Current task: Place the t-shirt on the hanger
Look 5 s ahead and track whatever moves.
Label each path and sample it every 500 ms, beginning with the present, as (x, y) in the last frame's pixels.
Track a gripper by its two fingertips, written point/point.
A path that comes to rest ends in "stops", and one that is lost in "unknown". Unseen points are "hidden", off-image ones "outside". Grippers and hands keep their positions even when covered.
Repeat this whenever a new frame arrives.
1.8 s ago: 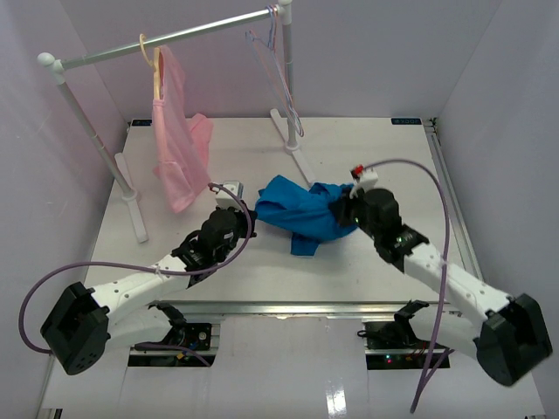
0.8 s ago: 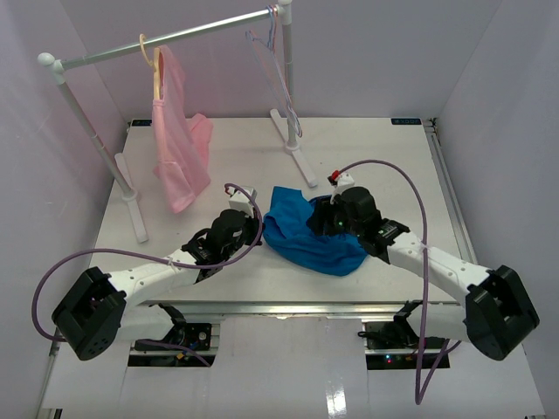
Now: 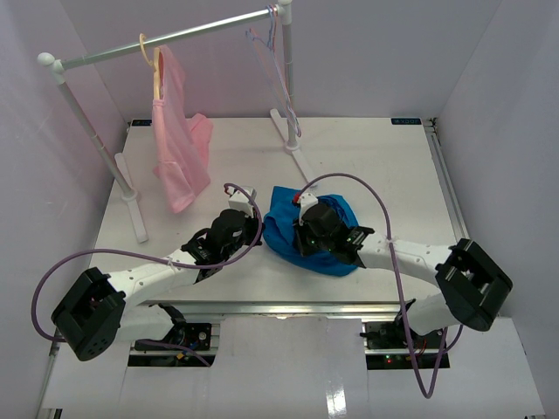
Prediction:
robot's left gripper: (264, 225)/(264, 225) (254, 230)/(266, 231) (253, 233)/(265, 236) (254, 228)/(265, 232) (257, 218)/(257, 218) (244, 231)/(244, 231) (249, 238)/(249, 238) (251, 237)/(251, 237) (251, 240)/(251, 240) (252, 241)/(252, 241) (256, 233)/(256, 233)
robot's right gripper: (293, 244)/(293, 244) (304, 275)/(304, 275) (309, 272)/(309, 272) (310, 268)/(311, 268) (319, 271)/(327, 269) (319, 236)/(332, 235) (308, 238)/(320, 235) (288, 247)/(300, 245) (306, 266)/(314, 265) (293, 260)/(309, 259) (294, 183)/(313, 178)

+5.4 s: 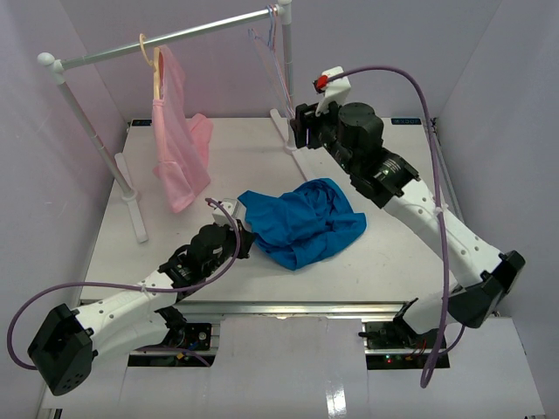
robot's left gripper: (254, 235)/(254, 235) (257, 238)/(257, 238) (260, 243)/(260, 243) (261, 243)/(261, 243) (261, 243)/(261, 243) (262, 243)/(262, 243) (263, 245)/(263, 245) (265, 245)/(265, 245) (266, 246)/(266, 246) (269, 249)/(269, 249) (270, 251)/(270, 251)
robot's right gripper: (292, 120)/(312, 113) (285, 122)/(303, 113) (277, 124)/(293, 116) (277, 116)/(293, 110) (281, 119)/(296, 113) (273, 119)/(290, 112) (272, 113)/(288, 105) (270, 119)/(286, 110) (268, 116)/(285, 106) (273, 102)/(291, 92) (291, 96)/(309, 86)

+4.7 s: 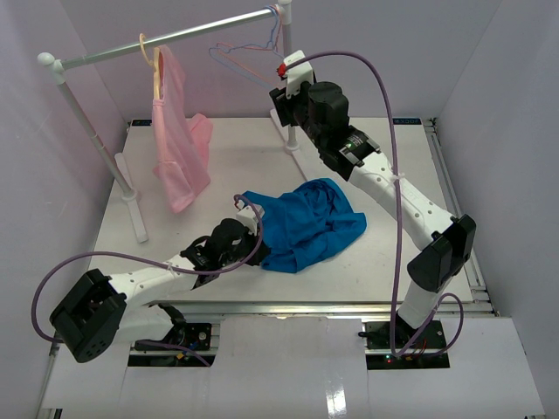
blue wire hanger: (270, 66) (272, 69) (272, 69) (272, 71) (271, 71) (271, 72) (269, 71) (270, 68) (270, 65) (269, 67) (273, 90)
robot's right gripper: (279, 98)/(296, 88) (293, 106)/(311, 96) (286, 95)/(306, 85) (284, 92)/(303, 82) (280, 100)/(298, 90) (279, 100)/(297, 91) (282, 101)/(290, 97) (287, 89)/(287, 89) (285, 88)/(285, 88) (287, 86)/(287, 86) (292, 105)/(292, 105)

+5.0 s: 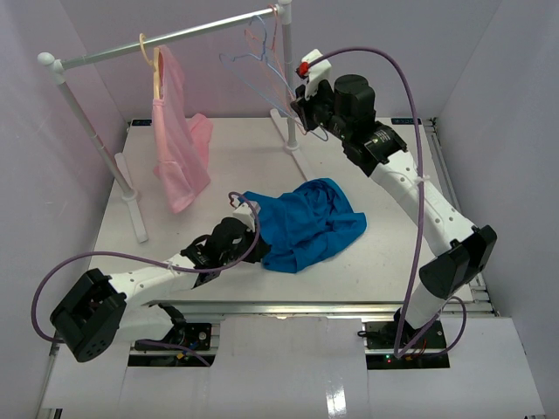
blue t-shirt: (304, 224) (307, 223) (307, 221) (307, 220) (308, 220) (308, 219) (308, 218) (304, 216) (300, 213) (296, 206) (296, 215)
blue wire hanger: (271, 85) (299, 164) (324, 217) (331, 231) (331, 239) (325, 238) (319, 227) (309, 217) (303, 209) (307, 205) (303, 217)
robot's left gripper: (270, 248)/(270, 248) (270, 230)/(270, 230) (262, 216)/(262, 216) (258, 211)/(258, 211) (259, 208)/(259, 208) (262, 208)/(262, 208) (273, 205)/(273, 205) (287, 198)/(287, 198) (291, 192)/(291, 192) (285, 188)/(295, 200) (259, 172)/(270, 195)
robot's right gripper: (292, 103)/(292, 103) (318, 179)/(318, 179) (348, 238)/(348, 238) (357, 253)/(357, 253) (349, 261)/(349, 261) (345, 259)/(345, 259) (333, 246)/(333, 246) (325, 232)/(325, 232) (315, 227)/(315, 227) (326, 225)/(326, 225) (326, 238)/(326, 238)

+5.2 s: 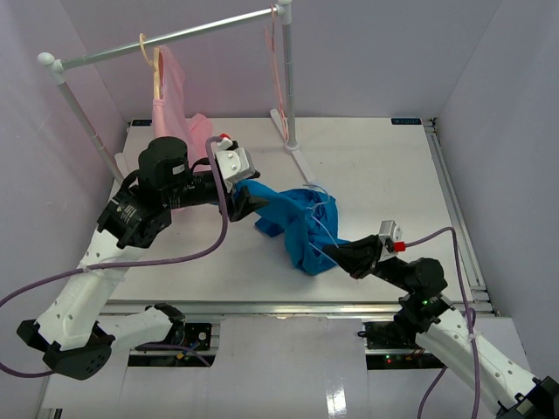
blue t-shirt: (296, 220) (292, 227) (284, 233) (276, 245) (275, 247) (276, 241) (273, 239) (274, 242) stops
blue wire hanger: (301, 223) (292, 233) (291, 238) (294, 241) (294, 232) (294, 215) (299, 209) (300, 215) (298, 216) (291, 223) (283, 232)
robot's left gripper: (261, 175)/(270, 201) (278, 209)/(279, 231) (286, 228)/(286, 228) (288, 233)/(288, 233) (286, 221)/(286, 221) (282, 210)/(282, 210) (284, 209)/(284, 209) (287, 216)/(287, 216) (284, 213)/(284, 213) (272, 227)/(272, 227) (263, 232)/(263, 232)
robot's right gripper: (322, 247)/(322, 247) (317, 254)/(317, 254) (317, 254)/(317, 254) (316, 241)/(322, 229) (332, 228)/(350, 219) (326, 238)/(335, 234) (316, 246)/(323, 244) (305, 253)/(313, 252) (310, 257)/(310, 257) (334, 240)/(334, 240) (350, 222)/(350, 222)

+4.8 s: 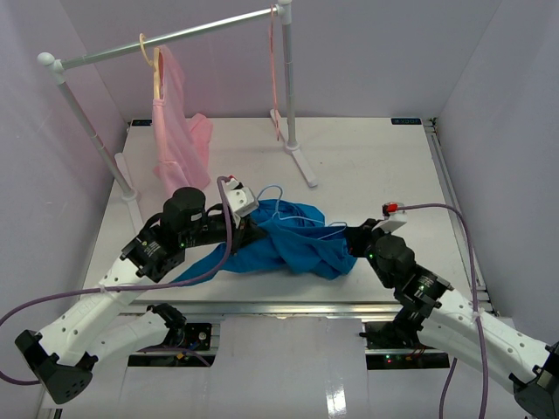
blue t-shirt: (273, 244) (277, 244) (277, 251) (277, 254) (279, 255) (282, 254) (288, 249) (301, 241) (310, 236) (313, 236) (315, 237)
blue wire hanger: (283, 230) (283, 236) (284, 244) (285, 248) (286, 249) (290, 248) (299, 247) (313, 235) (320, 226) (324, 225) (326, 227)
robot's left gripper: (267, 232)/(267, 232) (263, 234)/(263, 234) (275, 250)/(275, 250) (279, 254)/(279, 254) (280, 256)/(280, 256) (280, 252)/(280, 252) (267, 230)/(270, 235) (241, 221)/(249, 233) (221, 211)/(232, 220) (226, 213)/(236, 224) (231, 217)/(231, 217)
robot's right gripper: (346, 228)/(346, 228) (342, 210)/(342, 210) (304, 221)/(304, 221) (305, 235)/(315, 223) (288, 238)/(292, 222) (282, 227)/(282, 227) (303, 229)/(303, 229) (316, 207)/(316, 207) (327, 187)/(327, 187) (332, 199)/(332, 199) (334, 195)/(334, 195)

